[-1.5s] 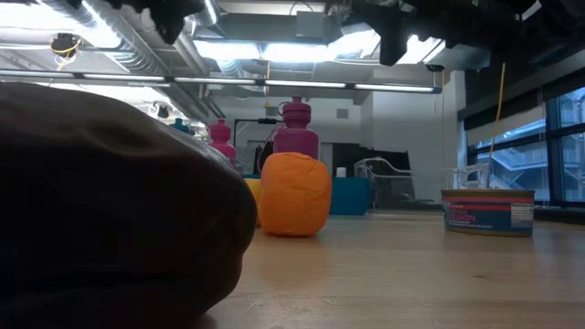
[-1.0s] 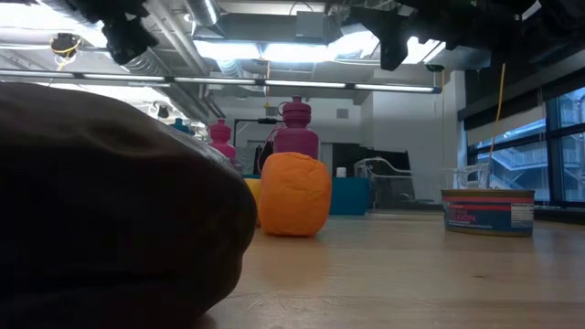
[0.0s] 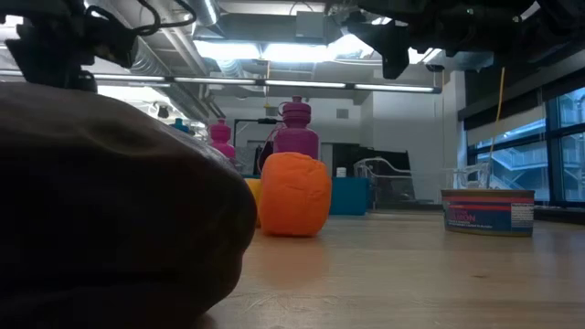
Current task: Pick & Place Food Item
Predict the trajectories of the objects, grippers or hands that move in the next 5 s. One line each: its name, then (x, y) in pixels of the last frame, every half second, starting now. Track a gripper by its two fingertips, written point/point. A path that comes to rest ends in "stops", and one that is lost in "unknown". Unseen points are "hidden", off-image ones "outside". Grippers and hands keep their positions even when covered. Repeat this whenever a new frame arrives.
robot's left gripper: (67, 130)/(58, 121) (56, 139)/(48, 133) (37, 136)/(25, 126) (24, 137)/(2, 118) (48, 140)/(33, 128) (58, 141)/(45, 131) (53, 154)/(37, 149) (47, 168)/(28, 165) (33, 181)/(13, 179) (30, 182)/(15, 180) (41, 166)/(30, 160)

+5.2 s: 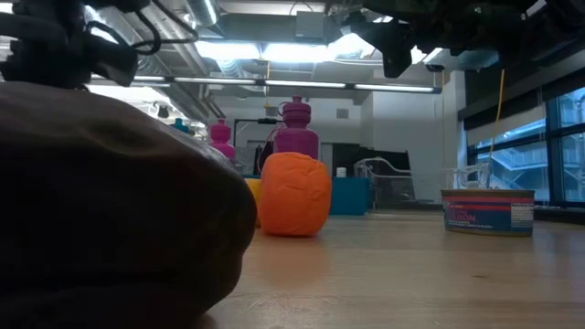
round orange fruit: hidden hidden (236, 26) (243, 20) (254, 12) (266, 3) (283, 1) (287, 2) (288, 1) (288, 0) (295, 0)
robot's left gripper: (54, 148)/(46, 142) (123, 93)/(119, 85) (209, 17)/(207, 12) (250, 9)/(249, 9) outside outside outside outside outside outside outside
robot's right gripper: (362, 3)/(350, 28) (359, 5)/(349, 29) (353, 7)/(346, 33) (311, 16)/(305, 47) outside/(282, 41) outside/(281, 24) outside/(281, 20) outside/(283, 14) outside/(283, 11) outside/(283, 10) outside/(286, 3)

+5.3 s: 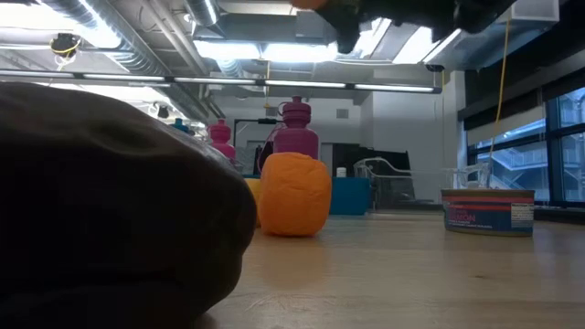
round orange fruit: (308, 0) (332, 27) (355, 55) (370, 80) (352, 95) (334, 111) (328, 135) (331, 158) (339, 171) (340, 174) hidden
robot's left gripper: outside (201, 13)/(206, 4) (195, 53)/(201, 43) (189, 73)/(192, 62) (189, 75)/(189, 66) (191, 71)/(192, 61) (192, 74)/(192, 65) (192, 74)/(192, 65) (192, 75)/(192, 65) (192, 75)/(192, 65) (192, 80)/(193, 72)
robot's right gripper: outside (345, 1)/(346, 29) (362, 59)/(371, 72) (364, 79)/(376, 87) (344, 90)/(356, 98) (327, 109)/(336, 112) (322, 136)/(327, 136) (323, 160)/(326, 158) (333, 178)/(333, 176) (331, 178)/(330, 175) (337, 179)/(335, 177)

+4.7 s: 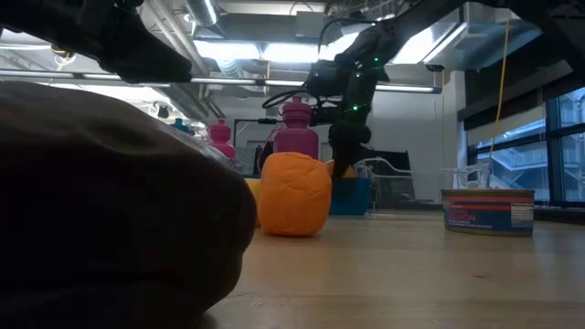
robot's left gripper: (192, 76)/(192, 67) (192, 81)/(193, 72) (192, 80)/(193, 72) (193, 80)/(193, 72) (193, 79)/(193, 70) (193, 79)/(194, 70) (196, 70)/(197, 58) (197, 65)/(191, 48) (177, 95)/(161, 77) (128, 133)/(98, 116) (109, 190)/(64, 190)
robot's right gripper: (335, 179)/(333, 176) (337, 180)/(336, 177) (339, 181)/(338, 177) (335, 130)/(338, 130) (338, 83)/(344, 93) (347, 26)/(339, 62) outside/(344, 41) (300, 0)/(286, 60) (298, 29)/(287, 83) (293, 35)/(287, 87) (296, 35)/(287, 85)

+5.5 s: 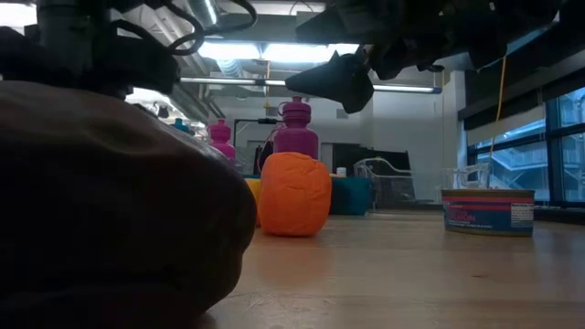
orange-brown toy bread piece: hidden hidden hidden hidden (153, 83) (196, 69) (239, 54) (273, 49) (280, 45) (286, 42) (286, 43)
robot's left gripper: (81, 206)/(29, 208) (60, 219)/(13, 221) (60, 218)/(38, 218) (109, 146)/(95, 138) (166, 72)/(161, 65) (209, 49)/(208, 49) (245, 41)/(243, 44) (282, 35)/(281, 39) (289, 32)/(288, 36) stops
robot's right gripper: (296, 36)/(287, 85) (296, 35)/(287, 85) (296, 35)/(287, 85) (294, 34)/(286, 83) (295, 2)/(293, 50) (288, 12)/(291, 64) (287, 21)/(293, 72) (287, 16)/(292, 67) (287, 10)/(291, 62) (288, 16)/(290, 56) (288, 22)/(289, 49)

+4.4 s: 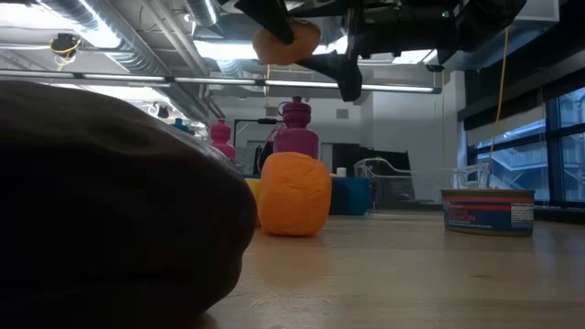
orange-brown toy bread piece: (286, 42) (286, 43) (290, 41) (301, 35) (353, 35) (374, 81) (368, 91) (369, 83) (342, 109) (325, 138) (330, 156)
robot's left gripper: (289, 31)/(289, 36) (290, 31)/(288, 36) (293, 20)/(290, 28) outside outside (180, 40)/(184, 35) (190, 33)/(183, 17) (203, 65)/(198, 52) (209, 70)/(203, 56) (210, 81)/(205, 68) (212, 79)/(207, 66)
robot's right gripper: (288, 14)/(290, 57) (288, 23)/(290, 49) (289, 21)/(289, 48) (305, 19)/(305, 43) (361, 18)/(366, 33) (372, 77)/(379, 88) (366, 85)/(370, 96) (370, 79)/(372, 89) (341, 101)/(345, 110) (319, 137)/(323, 144) (331, 155)/(336, 159)

